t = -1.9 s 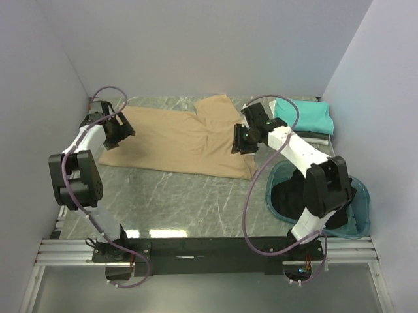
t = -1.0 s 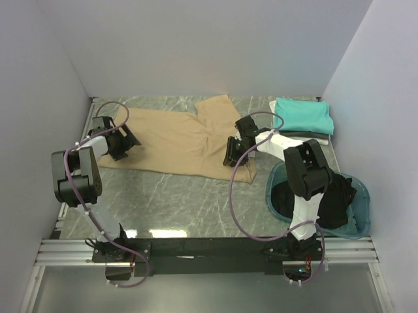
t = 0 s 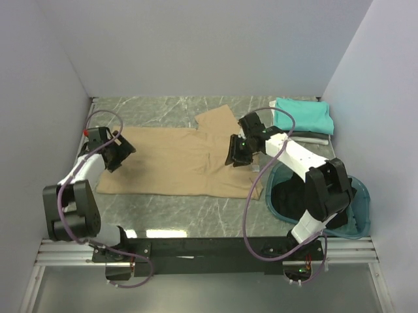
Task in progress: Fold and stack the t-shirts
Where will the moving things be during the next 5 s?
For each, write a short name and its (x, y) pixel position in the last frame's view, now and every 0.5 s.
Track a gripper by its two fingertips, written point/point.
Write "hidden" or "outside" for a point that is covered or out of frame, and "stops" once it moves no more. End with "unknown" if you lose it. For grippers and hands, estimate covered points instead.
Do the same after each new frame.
tan t-shirt: (182, 159) (182, 159) (181, 164) (181, 175) (182, 184) stops
robot's left gripper: (122, 164)/(135, 150) (128, 163)/(141, 151) (128, 166)/(141, 154) (124, 179)/(137, 164) (121, 194)/(133, 177) (102, 165)/(116, 148) (102, 157)/(116, 142) (102, 157)/(116, 142) (101, 158)/(115, 142) (100, 159)/(114, 143) (95, 161)/(109, 146)
robot's right gripper: (225, 164)/(233, 166) (214, 173)/(221, 174) (214, 183)/(220, 184) (216, 196)/(222, 197) (224, 205)/(231, 205) (218, 152)/(226, 152) (226, 118)/(234, 119) (225, 116)/(232, 117) (223, 121)/(231, 122) (222, 123)/(229, 123) (225, 124)/(225, 124)

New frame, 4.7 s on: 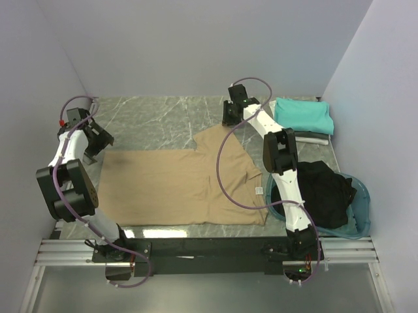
tan t-shirt: (182, 185) (182, 185) (182, 185) (182, 185) (182, 185) (182, 185) (182, 185) (186, 172) (188, 163) (187, 164) (185, 167)
robot's left gripper: (97, 160)/(111, 145) (93, 157)/(106, 144) (97, 155)/(106, 147) (102, 155)/(109, 149) (104, 155)/(110, 150) (105, 154)/(109, 151) (108, 152)/(108, 152) (111, 144)/(111, 144) (116, 131)/(116, 131) (114, 132)/(114, 132) (113, 142)/(113, 142)
robot's right gripper: (222, 123)/(227, 124) (226, 124)/(226, 124) (227, 124)/(227, 124) (227, 124)/(227, 124) (228, 125)/(228, 125) (228, 125)/(228, 125) (228, 125)/(228, 125) (233, 111)/(233, 111) (237, 98)/(237, 98) (241, 110)/(241, 110) (243, 131)/(243, 131)

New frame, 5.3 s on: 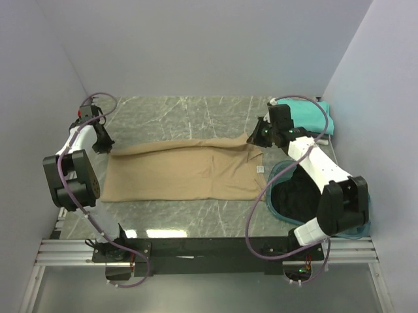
robot's left gripper: (108, 151)/(109, 151) (106, 159)/(107, 159) (103, 166)/(107, 163) (100, 166)/(113, 158) (123, 164)/(134, 156) (124, 163)/(135, 155) (124, 163)/(135, 155) (124, 163)/(135, 155) (124, 166)/(135, 158) (124, 172)/(135, 164) (124, 174)/(136, 166)
robot's right gripper: (248, 140)/(248, 140) (253, 150)/(253, 150) (252, 171)/(252, 171) (250, 172)/(257, 173) (229, 150)/(236, 150) (222, 154)/(229, 154) (222, 159)/(227, 159) (222, 155)/(226, 155) (226, 163)/(226, 163) (217, 171)/(217, 171) (215, 182)/(215, 182)

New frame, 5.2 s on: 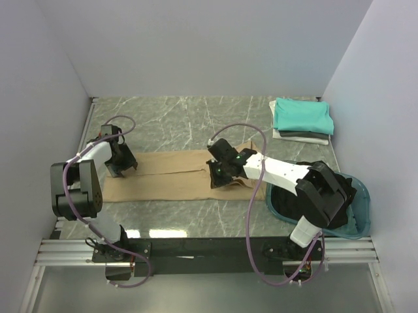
robot's left gripper: (124, 175)/(135, 168) (122, 172)/(134, 165) (123, 170)/(134, 163) (123, 170)/(134, 163) (123, 171)/(135, 164) (122, 170)/(134, 163) (122, 171)/(134, 164) (122, 164)/(134, 157) (123, 164)/(134, 156) (121, 164)/(131, 156) (117, 164)/(128, 156)
robot's right gripper: (212, 187)/(212, 187) (213, 183)/(217, 182) (213, 181)/(219, 180) (211, 187)/(217, 185) (213, 184)/(213, 184) (211, 186)/(211, 186) (205, 186)/(209, 185) (229, 150)/(239, 150) (244, 138)/(253, 138) (247, 144)/(253, 145) (252, 145)/(252, 145)

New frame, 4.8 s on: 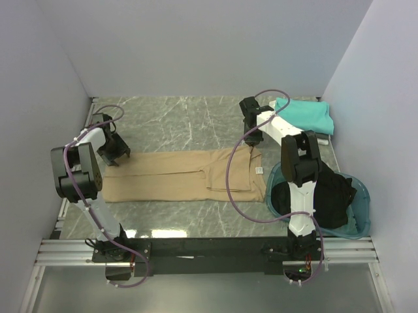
tan t-shirt: (185, 175) (185, 175) (185, 173) (184, 173) (183, 172) (182, 172) (182, 172) (181, 172) (178, 173) (176, 172) (176, 168)
robot's left gripper: (118, 164)/(128, 156) (116, 165)/(126, 156) (115, 165)/(124, 156) (114, 165)/(123, 156) (112, 165)/(122, 156) (111, 165)/(121, 156) (111, 165)/(121, 156) (110, 165)/(120, 156) (108, 166)/(117, 156) (104, 167)/(113, 157) (106, 165)/(120, 154)
robot's right gripper: (251, 145)/(253, 145) (253, 147)/(253, 147) (255, 140)/(255, 140) (255, 140)/(255, 140) (255, 133)/(260, 137) (251, 136)/(256, 139) (245, 140)/(250, 142) (244, 142)/(248, 144) (248, 145)/(248, 145) (250, 146)/(250, 146) (244, 130)/(248, 132)

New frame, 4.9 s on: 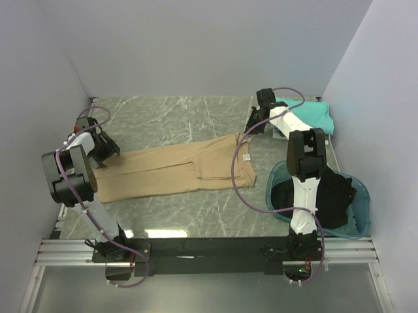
robot's left gripper: (106, 165)/(119, 154) (117, 161)/(132, 151) (124, 173)/(139, 163) stops
robot's right gripper: (245, 132)/(247, 133) (240, 130)/(246, 132) (214, 145)/(219, 146) (229, 166)/(234, 167) (232, 172)/(237, 173) (235, 175)/(241, 176) (237, 175)/(238, 175) (237, 179)/(237, 179) (236, 180)/(236, 180) (236, 182)/(236, 182) (237, 187)/(237, 187)

